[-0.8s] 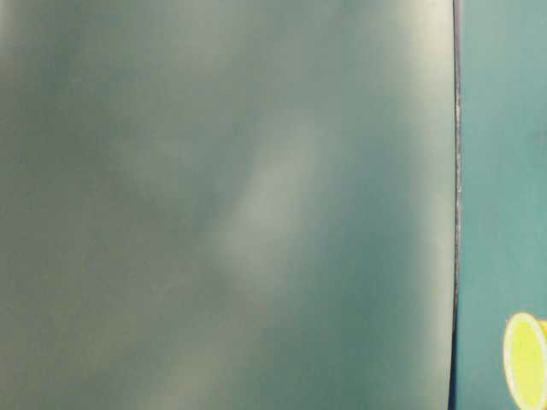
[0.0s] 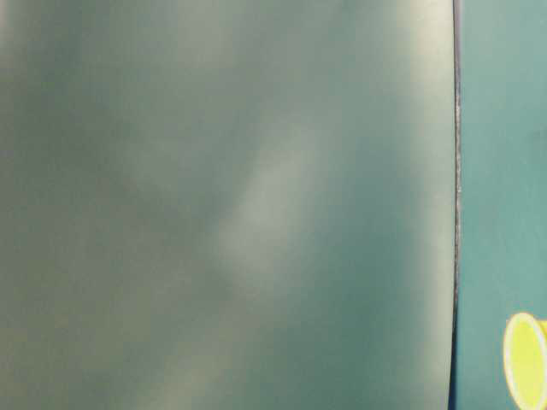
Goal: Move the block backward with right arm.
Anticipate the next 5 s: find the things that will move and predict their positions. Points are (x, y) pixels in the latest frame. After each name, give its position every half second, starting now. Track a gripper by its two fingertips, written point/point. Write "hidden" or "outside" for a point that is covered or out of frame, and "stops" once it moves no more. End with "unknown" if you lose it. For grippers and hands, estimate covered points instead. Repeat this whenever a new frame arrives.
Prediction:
orange block: hidden hidden hidden hidden hidden hidden (545, 90) (516, 87) (479, 84) (442, 100) (412, 119)
robot gripper: outside outside (405, 76)/(398, 85) (514, 86)/(511, 95) outside outside (545, 92)/(545, 97) (518, 92)/(514, 99) (482, 92)/(473, 101) (440, 112)/(435, 116) (411, 131)/(406, 135)

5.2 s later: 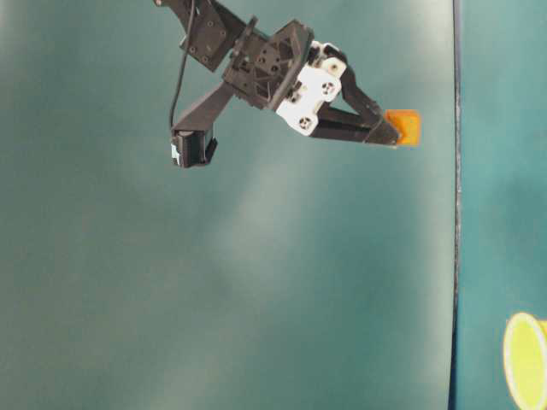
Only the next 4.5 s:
orange block: (402, 127) (395, 123) (391, 120) stops
robot gripper: (401, 139)/(397, 143) (393, 136)/(391, 135) (387, 134)/(387, 129) stops

